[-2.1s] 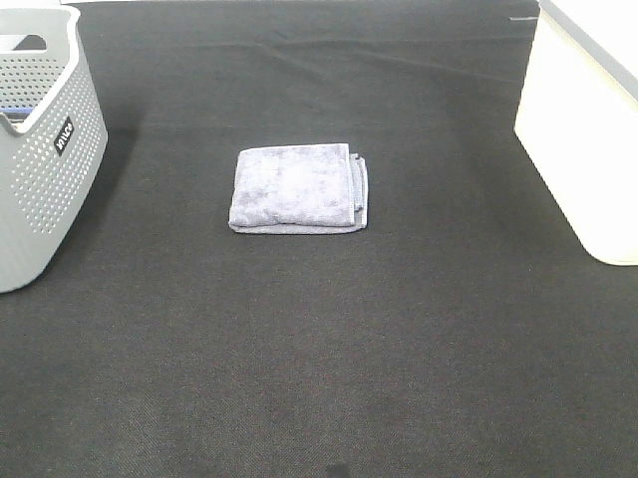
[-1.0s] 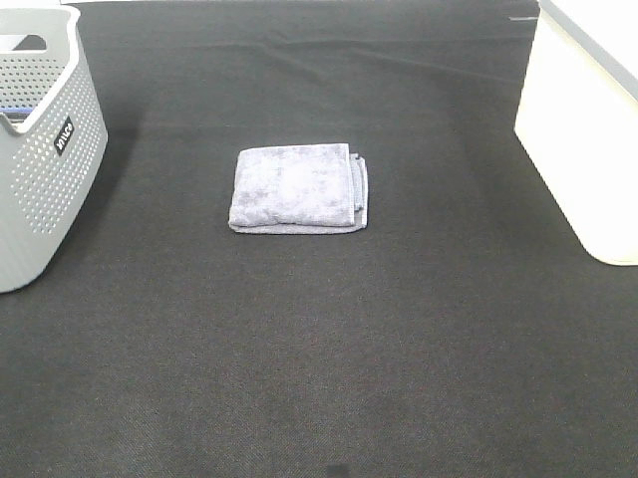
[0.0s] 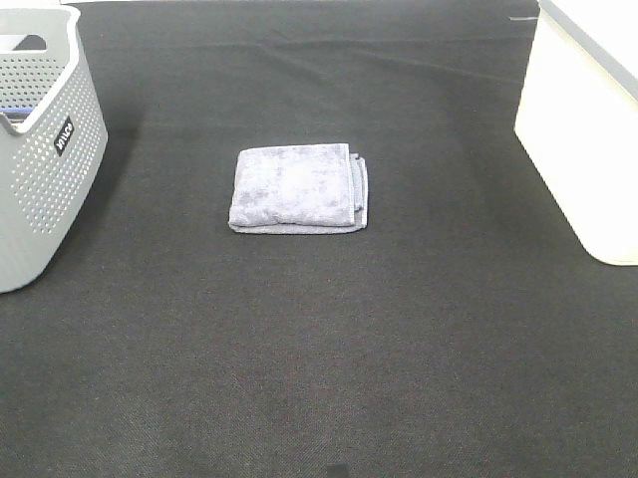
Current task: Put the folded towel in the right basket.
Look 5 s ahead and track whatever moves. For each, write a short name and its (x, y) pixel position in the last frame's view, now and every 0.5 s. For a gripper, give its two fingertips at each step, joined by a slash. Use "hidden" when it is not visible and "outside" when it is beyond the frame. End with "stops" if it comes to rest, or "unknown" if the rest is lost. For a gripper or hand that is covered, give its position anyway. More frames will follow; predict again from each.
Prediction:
black robot gripper: outside outside outside outside outside outside outside (435, 78)/(490, 83) (394, 133)/(440, 144) (364, 163)/(401, 174) (345, 181)/(368, 184)

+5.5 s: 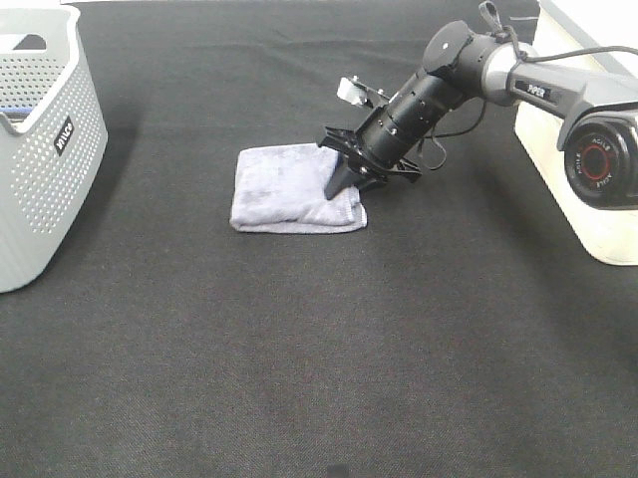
folded lavender towel: (297, 189) (318, 161) (384, 47) hidden hidden hidden hidden hidden hidden hidden hidden
black robot gripper: (328, 197)/(336, 193) (340, 158)/(348, 154) outside outside outside outside outside outside outside outside outside

